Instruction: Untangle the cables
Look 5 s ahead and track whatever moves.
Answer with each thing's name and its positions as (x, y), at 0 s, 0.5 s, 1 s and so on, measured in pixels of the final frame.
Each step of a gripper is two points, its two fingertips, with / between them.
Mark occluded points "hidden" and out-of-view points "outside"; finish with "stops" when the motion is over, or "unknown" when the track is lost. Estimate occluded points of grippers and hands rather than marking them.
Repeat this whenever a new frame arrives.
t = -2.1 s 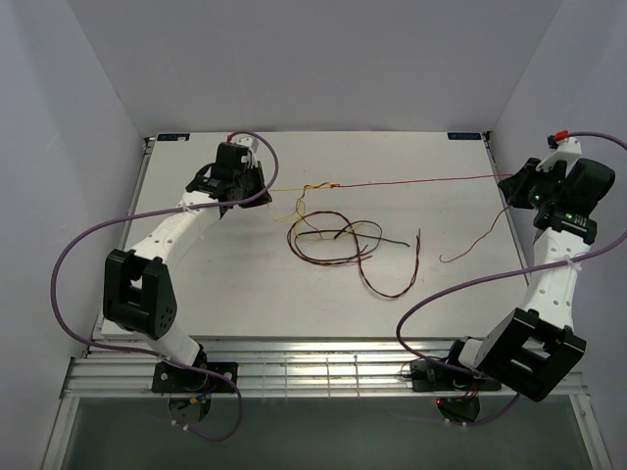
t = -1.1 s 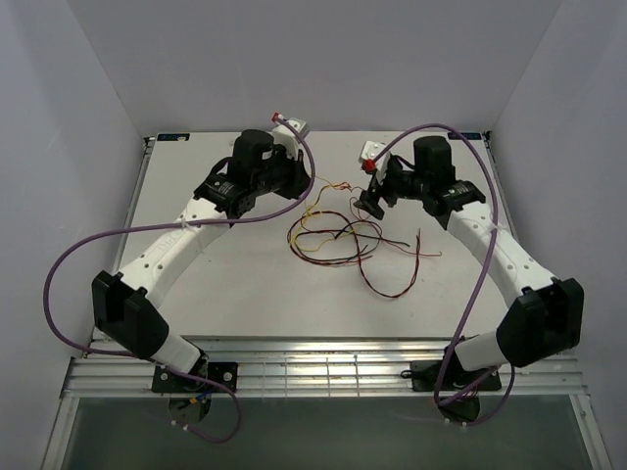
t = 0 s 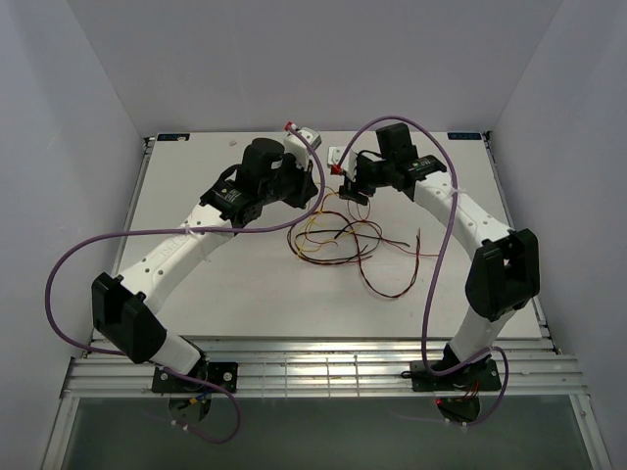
thin yellow wire: (315, 217) (317, 215) (350, 192) (362, 199) (364, 194) (351, 202) (342, 228) (338, 227) (336, 225) (336, 223) (331, 220)
thin red wire: (376, 222) (376, 222) (384, 196) (400, 210) (393, 198) (373, 200) (378, 222) (370, 218) (371, 221) (364, 223) (360, 225)
robot's left gripper: (318, 190)/(318, 190) (316, 190)/(316, 190) (308, 201)/(308, 201) (322, 209)/(322, 209) (353, 250)/(353, 250) (344, 231)/(344, 231) (320, 234)/(320, 234) (319, 238)/(319, 238) (327, 228)/(327, 228) (325, 221)/(325, 221) (322, 217)/(322, 217)
robot's right gripper: (339, 197)/(341, 175) (338, 191)/(338, 190) (391, 154)/(391, 154) (411, 161)/(411, 161) (381, 141)/(381, 140) (396, 147)/(397, 147) (374, 208)/(384, 207) (373, 219)/(393, 199) (361, 236)/(375, 212) (362, 232)/(376, 206) (352, 227)/(360, 199)

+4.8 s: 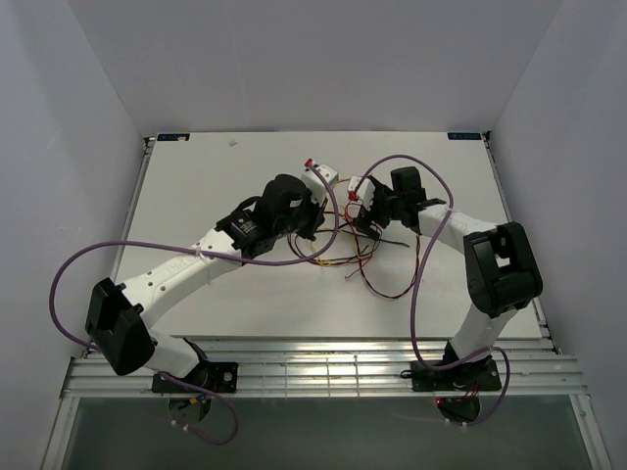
thin yellow wire: (333, 221) (328, 217) (328, 215) (328, 215) (328, 215) (301, 196) (266, 195) (230, 181) (199, 174) (197, 176) (197, 184)
thin red wire: (361, 225) (359, 225) (358, 224) (358, 224) (359, 218) (419, 218) (437, 205) (451, 138) (508, 77) (483, 92) (459, 116)
twisted red and black cable: (354, 253) (354, 253) (354, 253) (354, 253) (354, 253) (354, 253) (354, 253) (363, 243) stops
robot's left gripper: (323, 219)/(323, 219) (324, 207)/(324, 207) (323, 203)/(323, 203) (313, 195)/(313, 195) (309, 192)/(309, 192) (237, 156)/(237, 156) (196, 138)/(196, 138) (162, 106)/(162, 106) (136, 95)/(136, 95) (159, 108)/(159, 108) (187, 155)/(187, 155)
robot's right gripper: (356, 229)/(366, 201) (343, 232)/(349, 203) (337, 214)/(337, 211) (343, 213)/(344, 210) (357, 198)/(358, 197) (454, 185)/(454, 185) (465, 171)/(466, 170) outside outside outside (475, 49)/(476, 49)

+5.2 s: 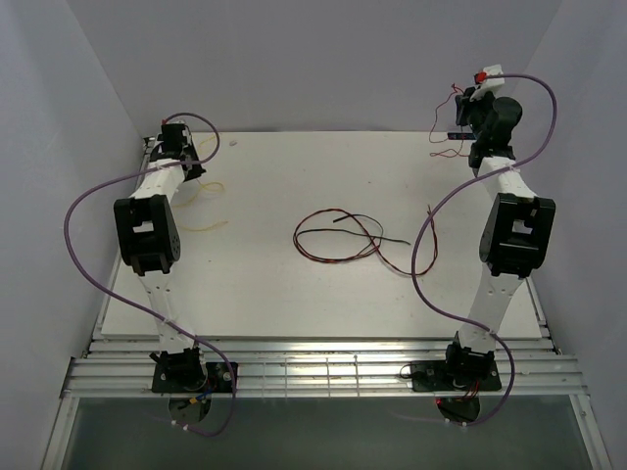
thin yellow wire: (196, 188) (193, 189) (198, 188) (205, 187) (210, 187) stops
thin red wire: (451, 127) (448, 150) (450, 158) (454, 172) (456, 177) stops
flat black cable: (351, 237) (351, 237) (351, 237) (351, 237) (351, 237) (351, 236) (352, 228) (352, 209) (362, 153) (373, 109) (380, 89)
twisted red and black cable: (363, 242) (363, 242) (363, 242) (363, 242) (363, 242) (363, 242) (358, 242) (344, 242) (339, 244) stops
robot's left gripper: (196, 175)/(196, 175) (192, 185)/(212, 178) (204, 161)/(231, 154) (246, 171)/(274, 170) (245, 190)/(273, 188) (244, 196)/(272, 191) (244, 196)/(272, 191) (252, 197)/(279, 193) (256, 198)/(282, 195) (258, 205)/(284, 202) (257, 205)/(283, 202)
robot's right gripper: (459, 96)/(459, 96) (454, 126)/(459, 126) (432, 156)/(459, 158) (451, 139)/(487, 138) (383, 186)/(409, 180) (369, 219)/(397, 216) (380, 224)/(381, 224) (353, 167)/(354, 167) (371, 75)/(372, 74) outside outside

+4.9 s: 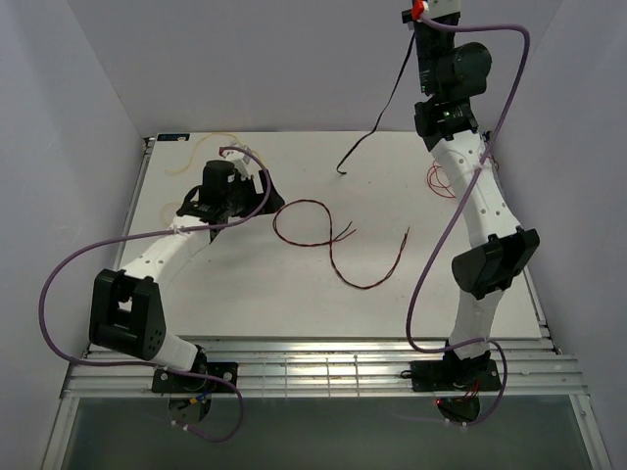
flat black cable: (382, 83) (365, 124) (369, 169) (367, 186) (370, 194) (369, 183) (374, 176) (374, 176) (374, 176) (373, 175) (365, 170)
robot's right gripper: outside (383, 36)/(384, 35) (368, 129)/(369, 129) (363, 172)/(364, 172) (363, 201)/(363, 200) (364, 174)/(365, 173) (347, 149)/(349, 149) (314, 135)/(318, 132) (380, 164)/(409, 162) (404, 198)/(431, 203) (385, 178)/(409, 183)

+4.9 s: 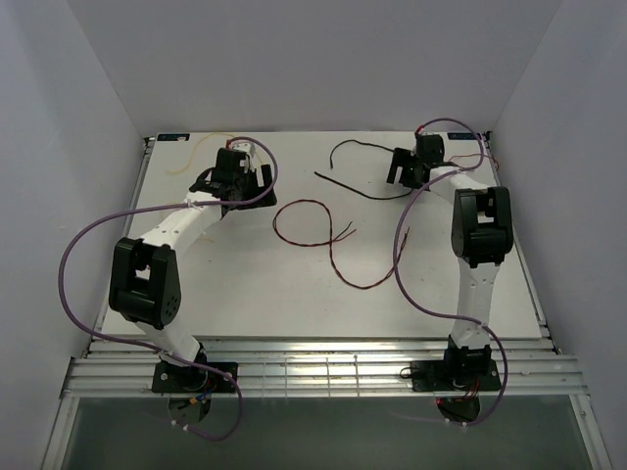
flat black cable: (367, 170) (349, 165) (344, 164) stops
twisted red and black cable: (339, 244) (339, 244) (339, 244) (339, 244) (339, 244) (336, 241) (329, 235) (328, 233) (326, 234) (324, 230) (324, 229)
robot's left gripper: (247, 203)/(275, 200) (249, 204)/(277, 200) (261, 209)/(288, 207) (262, 206)/(290, 204) (263, 206)/(291, 204) (303, 208)/(324, 211) (362, 219)/(380, 232) (374, 207)/(375, 207) (368, 214)/(368, 214) (367, 208)/(367, 208) (367, 208)/(367, 208)
robot's right gripper: (387, 181)/(412, 186) (343, 167)/(367, 165) (402, 195)/(432, 200) (407, 226)/(424, 229) (410, 229)/(411, 229) (381, 194)/(382, 194) (358, 185)/(359, 184) (362, 180)/(362, 180) (368, 186)/(394, 188) (363, 226)/(386, 222) (345, 230)/(366, 226)

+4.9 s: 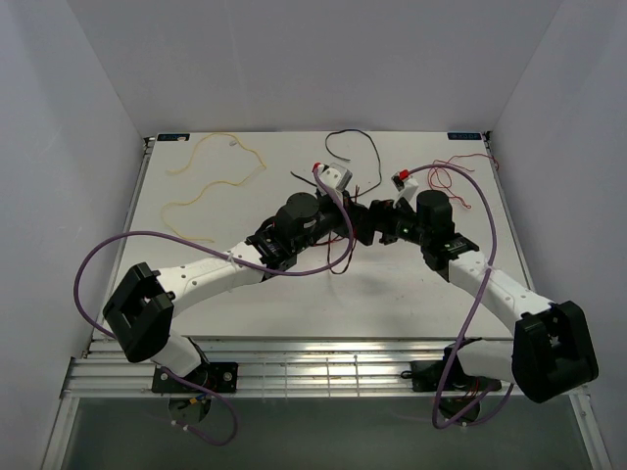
twisted red and black cable: (323, 230) (330, 219) (370, 167) (388, 122) (379, 91) (383, 105) (363, 99) (348, 119) (342, 129) (338, 143) (335, 198)
robot's left gripper: (367, 209)/(367, 209) (364, 196)/(364, 196) (320, 86)/(320, 86) (252, 7)/(252, 7) outside outside outside (113, 45)/(113, 45) (111, 87)/(111, 87) (126, 103)/(126, 103) (205, 204)/(217, 197)
robot's right gripper: (347, 229)/(368, 224) (362, 215)/(363, 215) (475, 106)/(476, 106) (524, 32)/(526, 32) (534, 6)/(535, 6) (562, 7)/(563, 6) (567, 45)/(569, 45) (546, 75)/(547, 75) (539, 92)/(540, 92) (533, 92)/(534, 92) (430, 116)/(431, 115)

